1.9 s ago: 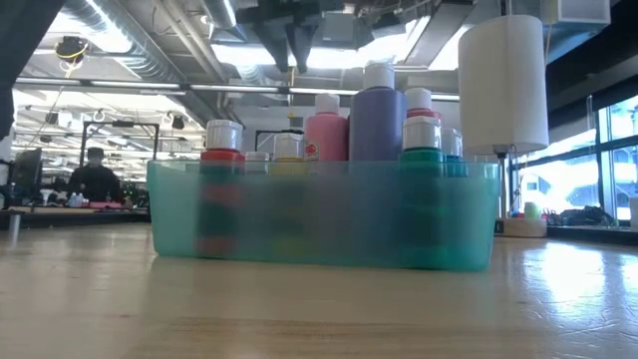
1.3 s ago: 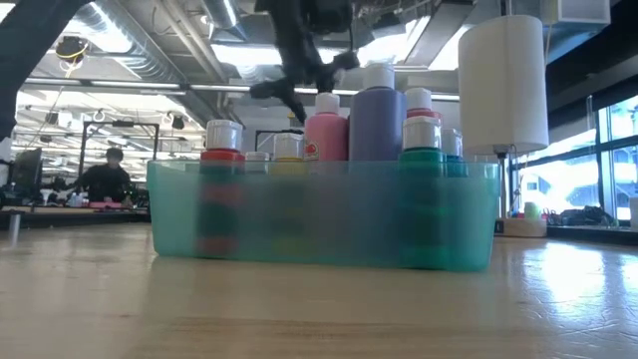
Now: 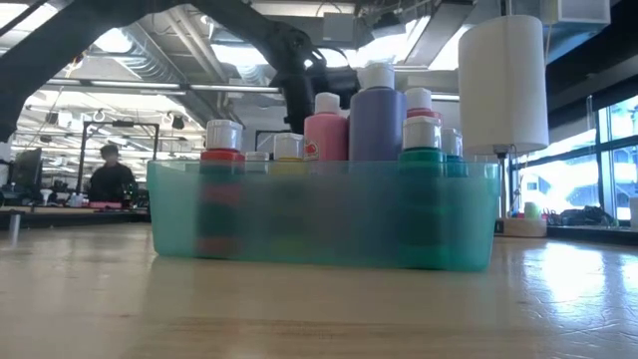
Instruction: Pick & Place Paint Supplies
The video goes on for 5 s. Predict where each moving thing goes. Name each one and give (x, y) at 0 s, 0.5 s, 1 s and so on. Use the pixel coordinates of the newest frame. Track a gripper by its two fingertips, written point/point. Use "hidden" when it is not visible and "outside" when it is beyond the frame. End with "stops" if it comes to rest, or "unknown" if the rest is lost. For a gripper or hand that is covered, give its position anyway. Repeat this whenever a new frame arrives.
robot's left gripper: (312, 198)/(332, 195) (315, 200)/(331, 199) (324, 213)/(341, 211) (320, 219)/(336, 218) (318, 221)/(332, 220) (313, 234)/(326, 234) (311, 236)/(319, 236) (313, 236)/(314, 236) (298, 226)/(298, 226) (271, 150)/(271, 150) (287, 18)/(287, 18)

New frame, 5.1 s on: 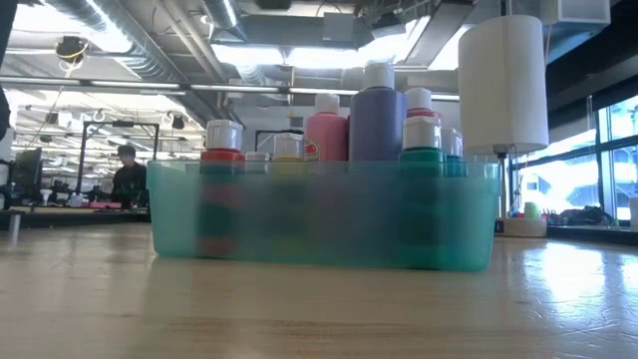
robot's left gripper: (303, 3)/(303, 3) outside outside outside outside outside outside outside outside outside outside

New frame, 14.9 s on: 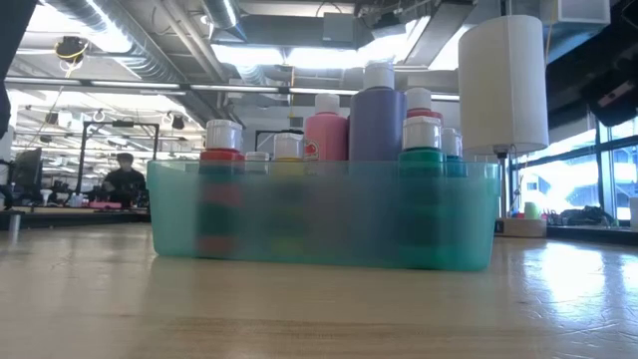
robot's left gripper: outside outside outside (382, 16)/(396, 2) (354, 92)/(364, 87) (375, 133)/(383, 131) (374, 157)/(382, 155) (372, 178)/(379, 177) (378, 181)/(384, 181) (378, 185)/(384, 185) (377, 191)/(381, 191)

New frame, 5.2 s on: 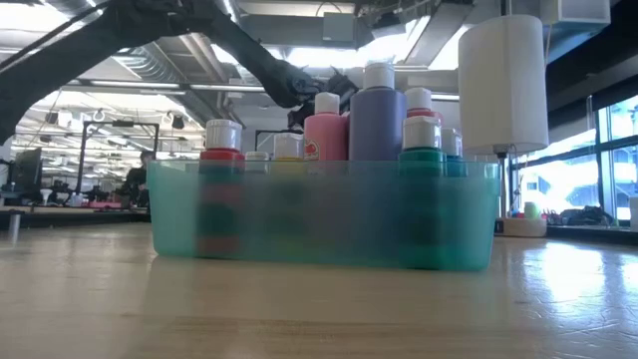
yellow paint bottle with black stripes: hidden hidden (335, 16) (350, 4) (340, 16) (329, 81) (324, 122) (304, 177) (305, 189) stops
robot's left gripper: (376, 189)/(381, 190) (364, 98)/(369, 97) (330, 0)/outside outside outside (316, 50)/(340, 41) (311, 84)/(336, 78) (308, 126)/(333, 125) (300, 148)/(324, 149) (294, 149)/(327, 149) (291, 126)/(334, 124)

